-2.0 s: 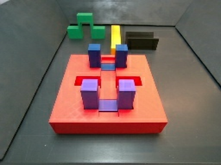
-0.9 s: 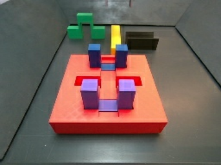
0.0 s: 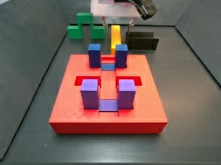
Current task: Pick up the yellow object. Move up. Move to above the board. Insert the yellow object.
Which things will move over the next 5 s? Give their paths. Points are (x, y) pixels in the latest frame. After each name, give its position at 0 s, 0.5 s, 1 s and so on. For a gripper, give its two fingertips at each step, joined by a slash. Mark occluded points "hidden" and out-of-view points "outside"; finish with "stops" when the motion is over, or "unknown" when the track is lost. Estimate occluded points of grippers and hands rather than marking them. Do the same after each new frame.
gripper: (128, 32)/(108, 32) (123, 37)/(104, 37) (123, 38)/(104, 39) (122, 41)/(103, 41) (122, 42)/(103, 42) (117, 42)/(109, 42) (117, 43)/(109, 43) (117, 43)/(109, 43) (118, 37)/(109, 37) (119, 10)/(109, 10) outside

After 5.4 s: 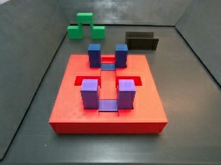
yellow bar: hidden hidden hidden (118, 6) (116, 26) (117, 44) (117, 54) (117, 57) (113, 59) (109, 64) (108, 70)
gripper: outside outside outside outside (123, 30)/(105, 30) (125, 44)/(107, 43) (125, 53)/(108, 52) (124, 54)/(107, 54) (121, 55)/(105, 54) (116, 60)/(100, 59) (115, 67)/(99, 66)

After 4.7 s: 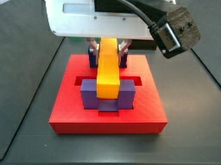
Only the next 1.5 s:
yellow bar: (108, 67) (109, 72) (109, 78) (109, 84)
gripper: (116, 62)/(100, 61) (115, 70)/(99, 69) (115, 77)/(100, 76) (115, 80)/(100, 79)

